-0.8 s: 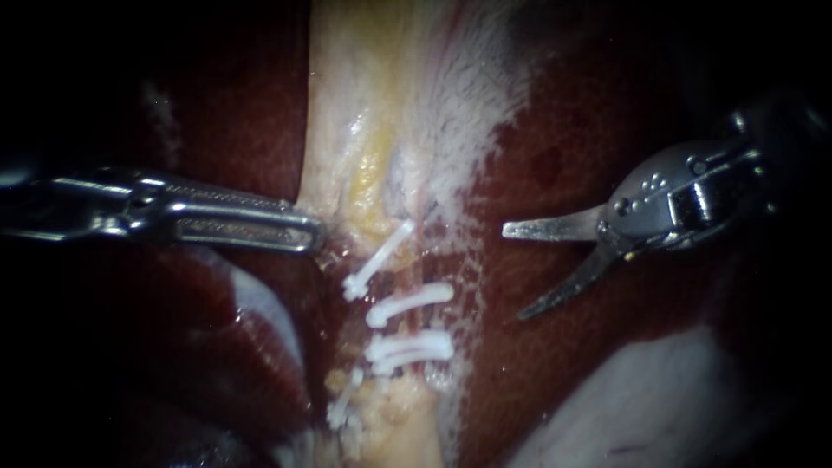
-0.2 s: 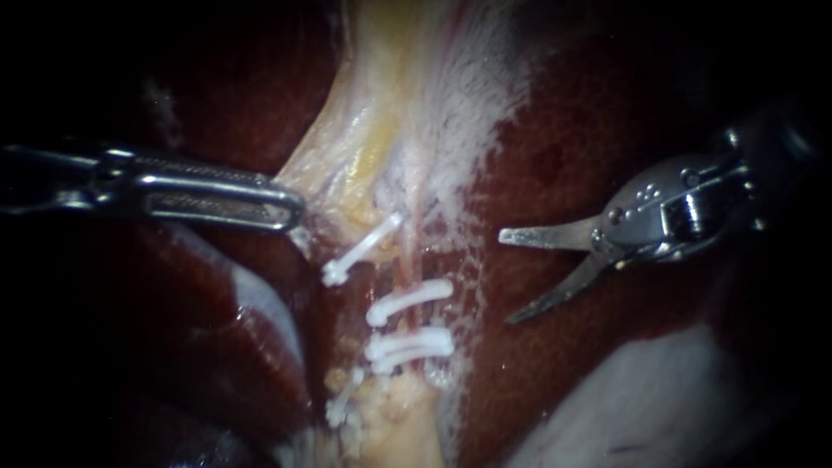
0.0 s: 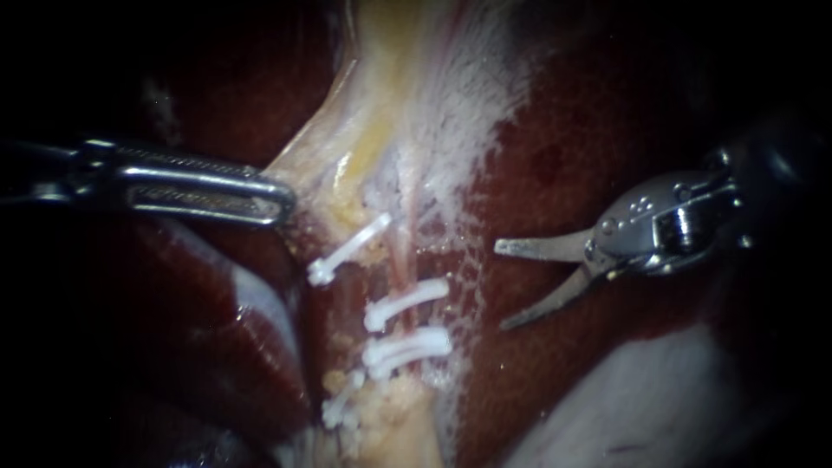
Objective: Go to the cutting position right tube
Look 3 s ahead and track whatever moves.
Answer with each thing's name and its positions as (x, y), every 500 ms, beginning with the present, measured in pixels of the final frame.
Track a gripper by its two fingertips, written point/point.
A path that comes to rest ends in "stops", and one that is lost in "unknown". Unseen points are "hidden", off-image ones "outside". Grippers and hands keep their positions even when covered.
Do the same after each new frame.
white surgical clip: (348, 250) (324, 250) stops
left gripper: (294, 199)/(287, 218) (266, 190)/(259, 209) (267, 190)/(260, 210) (268, 191)/(261, 211) stops
right gripper: (495, 246)/(501, 326) (462, 289)/(467, 359) (430, 300)/(429, 355) (398, 311)/(391, 352) (376, 319)/(365, 351) stops

